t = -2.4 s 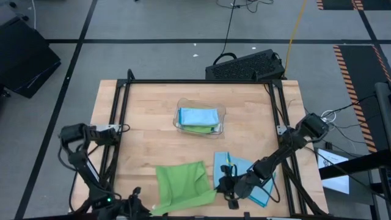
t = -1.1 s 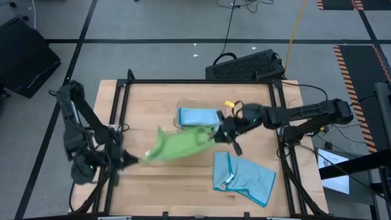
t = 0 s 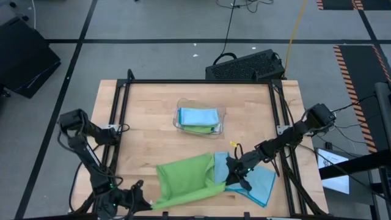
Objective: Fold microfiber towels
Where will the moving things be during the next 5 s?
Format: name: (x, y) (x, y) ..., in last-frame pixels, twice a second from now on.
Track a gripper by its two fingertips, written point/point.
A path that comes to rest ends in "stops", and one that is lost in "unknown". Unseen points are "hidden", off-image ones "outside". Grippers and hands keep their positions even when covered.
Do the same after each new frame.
green microfiber towel: (186, 181) (186, 179) (183, 175) (178, 173) (170, 168) (167, 166) stops
robot's left gripper: (151, 210)/(151, 210) (154, 203)/(154, 203) (148, 194)/(148, 194) (141, 178)/(141, 179) (131, 158)/(132, 158) (132, 157)/(135, 160) (150, 151)/(155, 160) (186, 162)/(188, 173) (190, 164)/(192, 174) (189, 170)/(189, 171) (185, 179)/(185, 179)
robot's right gripper: (225, 185)/(225, 185) (216, 171)/(216, 170) (209, 158)/(209, 158) (215, 170)/(215, 166) (207, 169)/(207, 162) (197, 173)/(198, 166) stops

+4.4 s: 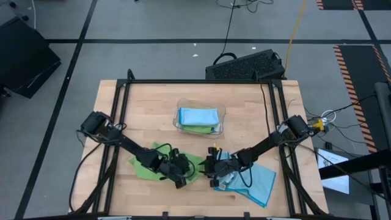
robot's left gripper: (189, 169)/(189, 170) (187, 177)/(187, 177) (183, 184)/(183, 184) (183, 184)/(183, 185) (183, 183)/(183, 183) (180, 180)/(180, 180) (178, 173)/(178, 173) (181, 172)/(182, 173) (182, 170)/(182, 171) stops
robot's right gripper: (199, 171)/(198, 165) (199, 173)/(199, 167) (193, 173)/(193, 167) (187, 180)/(186, 174) (187, 175)/(187, 174) (193, 178)/(193, 178) (194, 171)/(194, 167) (203, 188)/(203, 180) (203, 182)/(205, 177) (203, 186)/(204, 180) (200, 177)/(202, 172)

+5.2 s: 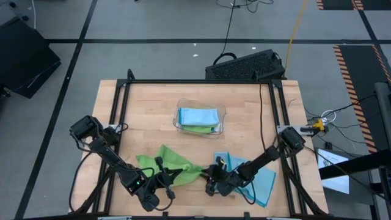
robot's left gripper: (183, 169)/(183, 170) (182, 169)/(182, 169) (182, 170)/(182, 170) (182, 171)/(182, 172) (182, 171)/(182, 171) (182, 170)/(182, 171) (182, 170)/(182, 170) (182, 170)/(182, 171) (182, 177)/(182, 177) (184, 189)/(184, 190) (188, 195)/(188, 195)
robot's right gripper: (199, 174)/(201, 171) (200, 182)/(200, 181) (204, 183)/(204, 182) (209, 178)/(209, 171) (208, 185)/(209, 178) (206, 180)/(209, 173) (203, 168)/(207, 162) (205, 159)/(205, 158) (206, 150)/(206, 150) (206, 148)/(206, 148) (213, 158)/(214, 155)

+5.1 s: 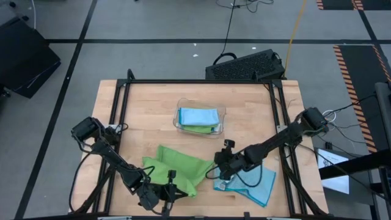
green microfiber towel: (175, 171) (179, 172) (181, 174) (181, 174) (181, 174) (180, 174) (182, 172) stops
blue microfiber towel: (245, 177) (246, 178) (253, 176) (255, 170) stops
robot's left gripper: (188, 195)/(188, 195) (192, 194)/(192, 195) (194, 195)/(193, 201) (183, 170)/(185, 176) (180, 178)/(180, 184) (172, 188)/(171, 195) (164, 192)/(163, 198) (157, 165)/(158, 171) (151, 156)/(152, 163) (154, 149)/(153, 161) (150, 153)/(149, 162)
robot's right gripper: (215, 161)/(216, 156) (229, 180)/(230, 174) (241, 167)/(243, 165) (232, 164)/(233, 162) (214, 175)/(214, 172) (202, 175)/(202, 174) (209, 168)/(209, 167) (208, 176)/(208, 176) (205, 181)/(205, 181) (209, 180)/(209, 180) (209, 183)/(209, 182)

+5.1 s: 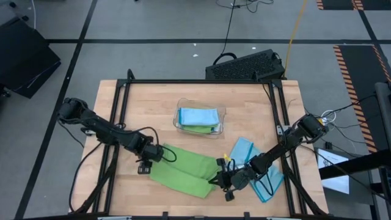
green microfiber towel: (185, 170) (185, 170) (185, 170) (185, 170) (185, 170) (185, 170) (186, 170) (188, 170) (188, 174) (185, 171) (182, 159)
robot's left gripper: (151, 155)/(150, 164) (152, 161)/(151, 166) (151, 164)/(151, 164) (153, 167)/(153, 168) (153, 169)/(153, 170) (154, 170)/(154, 170) (156, 171)/(156, 172) (154, 170)/(154, 170) (148, 182)/(148, 182) (147, 170)/(147, 170) (148, 143)/(149, 143)
robot's right gripper: (208, 182)/(208, 182) (207, 182)/(207, 182) (216, 189)/(216, 185) (217, 193)/(217, 185) (215, 194)/(216, 186) (213, 190)/(214, 184) (213, 188)/(213, 188) (218, 188)/(218, 188) (227, 193)/(227, 193) (223, 185)/(223, 185) (223, 143)/(223, 143)

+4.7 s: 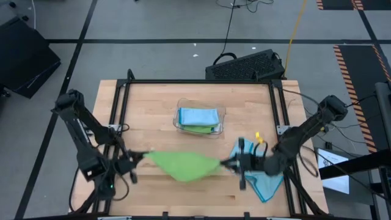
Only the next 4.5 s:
green microfiber towel: (183, 164) (181, 153) (180, 168) (178, 183) (178, 182) (180, 171) (165, 162) (159, 163) stops
robot's left gripper: (150, 153)/(150, 153) (145, 170)/(145, 170) (142, 210)/(142, 210) (140, 189)/(140, 189) (139, 185)/(139, 185) (142, 173)/(142, 173) (135, 175)/(135, 175) (141, 194)/(141, 194) stops
robot's right gripper: (218, 162)/(218, 162) (230, 159)/(230, 159) (226, 192)/(226, 192) (217, 181)/(217, 181) (215, 173)/(215, 173) (215, 148)/(215, 148) (231, 152)/(231, 152) (208, 184)/(208, 182) (189, 182)/(188, 175) (182, 181)/(180, 173)

